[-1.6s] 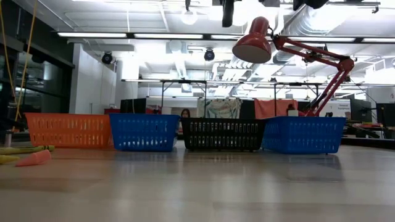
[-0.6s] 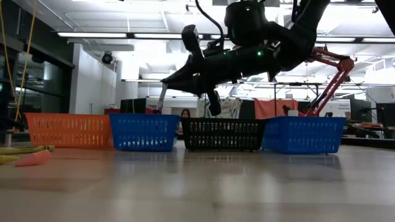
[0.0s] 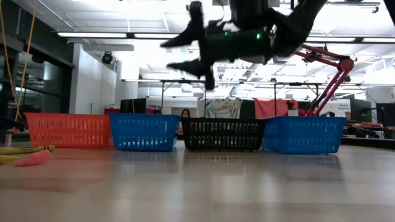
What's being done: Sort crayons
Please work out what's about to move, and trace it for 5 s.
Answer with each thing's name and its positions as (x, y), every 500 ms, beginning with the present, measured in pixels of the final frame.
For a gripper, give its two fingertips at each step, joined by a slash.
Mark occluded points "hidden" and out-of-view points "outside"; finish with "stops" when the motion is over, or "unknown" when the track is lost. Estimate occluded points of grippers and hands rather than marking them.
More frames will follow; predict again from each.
robot's left gripper: outside outside outside (125, 90)/(132, 89) (119, 135)/(126, 136) (120, 142)/(124, 143) (133, 127)/(133, 127) (158, 21)/(158, 21) outside (162, 35)/(162, 35) (159, 116)/(164, 113)
robot's right gripper: (164, 43)/(169, 61) (206, 21)/(211, 34) (207, 26)/(212, 39) (207, 27)/(212, 40) (207, 27)/(213, 42) (207, 26)/(213, 41) (207, 27)/(213, 42) (208, 29)/(213, 43) (208, 25)/(213, 39) (219, 20)/(224, 35) (221, 26)/(226, 40)

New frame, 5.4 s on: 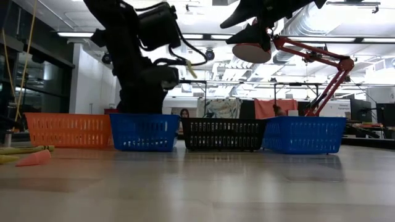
brown crayon: hidden hidden (159, 92) (170, 28) (202, 27) (225, 76) hidden hidden hidden hidden hidden
robot's left gripper: (155, 139)/(161, 137) (159, 144)/(159, 143) (164, 93)/(164, 93) outside (199, 22)/(199, 22) (238, 88)/(239, 87) (229, 104)/(232, 101) (197, 19)/(201, 9) outside outside outside
robot's right gripper: (222, 28)/(227, 42) (222, 28)/(227, 42) (222, 27)/(226, 41) outside/(217, 16) outside outside/(240, 3) outside/(240, 4) (264, 22)/(264, 38) (363, 56)/(387, 66) outside outside

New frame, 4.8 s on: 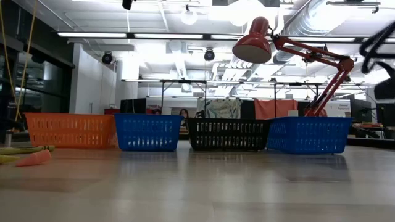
dark crayon: hidden hidden hidden hidden hidden hidden (224, 19) (225, 99) hidden hidden hidden
robot's right gripper: outside outside outside outside (267, 24)/(267, 24) outside (222, 30)/(222, 30) (225, 103)/(225, 103) (226, 110)/(227, 112) (218, 30)/(220, 39) outside/(238, 11)

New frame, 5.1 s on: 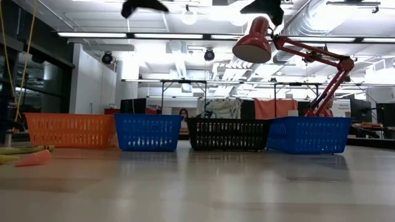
olive green crayon: (25, 150) (25, 150) (25, 150) (26, 150) (26, 150) (28, 144) (123, 63) hidden hidden hidden hidden
robot's left gripper: (169, 12)/(173, 4) (104, 82)/(107, 79) (69, 104)/(75, 105) (34, 143)/(40, 147) (31, 158)/(34, 160) (40, 151)/(40, 151) (128, 67)/(128, 67) outside outside outside outside
robot's right gripper: outside/(241, 12) (250, 18)/(252, 28) (266, 28)/(264, 37) (267, 25)/(266, 35) (266, 25)/(266, 35) (266, 25)/(266, 36) (264, 25)/(264, 35) outside/(253, 4) outside outside outside/(376, 6)

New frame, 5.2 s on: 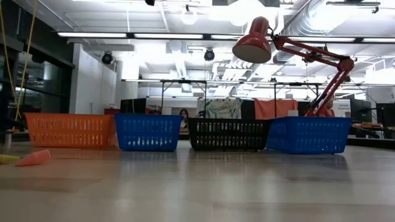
robot's right gripper: outside outside outside outside outside outside outside (315, 147)/(315, 147) (223, 59)/(223, 59) outside outside

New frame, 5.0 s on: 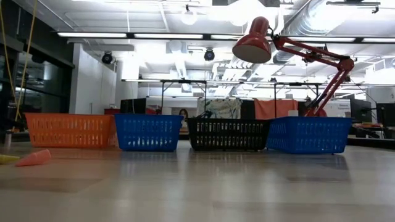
robot's left gripper: outside outside outside outside outside outside outside outside outside (196, 63)/(196, 63) (92, 99)/(92, 98)
robot's right gripper: outside outside (213, 47)/(213, 47) (214, 97)/(214, 97) (213, 92)/(217, 95) (245, 34)/(248, 43) outside outside outside outside (258, 8)/(258, 8)

